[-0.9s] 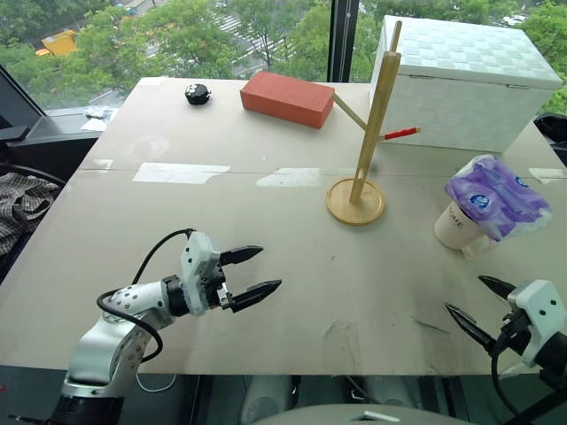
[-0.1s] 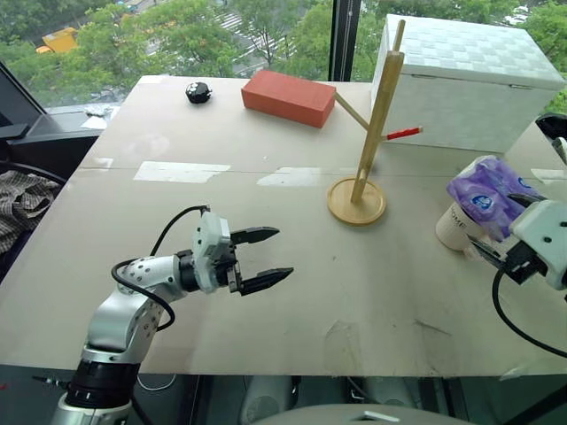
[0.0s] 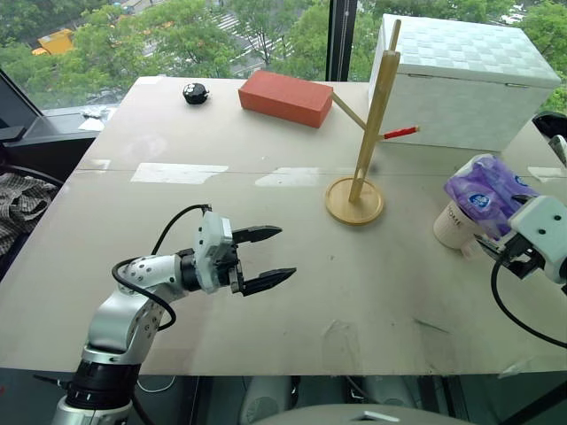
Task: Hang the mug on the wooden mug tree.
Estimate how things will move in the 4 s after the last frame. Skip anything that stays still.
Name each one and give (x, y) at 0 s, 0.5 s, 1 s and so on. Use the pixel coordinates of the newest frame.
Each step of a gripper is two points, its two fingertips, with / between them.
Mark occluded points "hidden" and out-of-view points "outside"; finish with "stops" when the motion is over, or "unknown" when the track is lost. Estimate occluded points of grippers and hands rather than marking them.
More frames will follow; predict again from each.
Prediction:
purple tissue pack: (497, 197) (493, 186) (557, 168) (539, 207) stops
pale pink mug: (467, 220) (467, 220) (467, 220) (467, 220) (467, 219) (467, 213) (455, 204) (433, 174) (393, 157)
left gripper: (283, 229)/(296, 269) (281, 233)/(297, 273) (305, 205)/(318, 254) (319, 204)/(333, 255) (320, 221)/(329, 273) (311, 225)/(320, 276) (297, 216)/(311, 264) (274, 205)/(293, 248) (246, 203)/(270, 247)
right gripper: (474, 236)/(509, 197) (488, 215)/(506, 199) outside (509, 234)/(536, 213) (442, 256)/(482, 242) (466, 238)/(485, 233) (472, 217)/(482, 214) (462, 175)/(469, 167) (411, 141)/(414, 133)

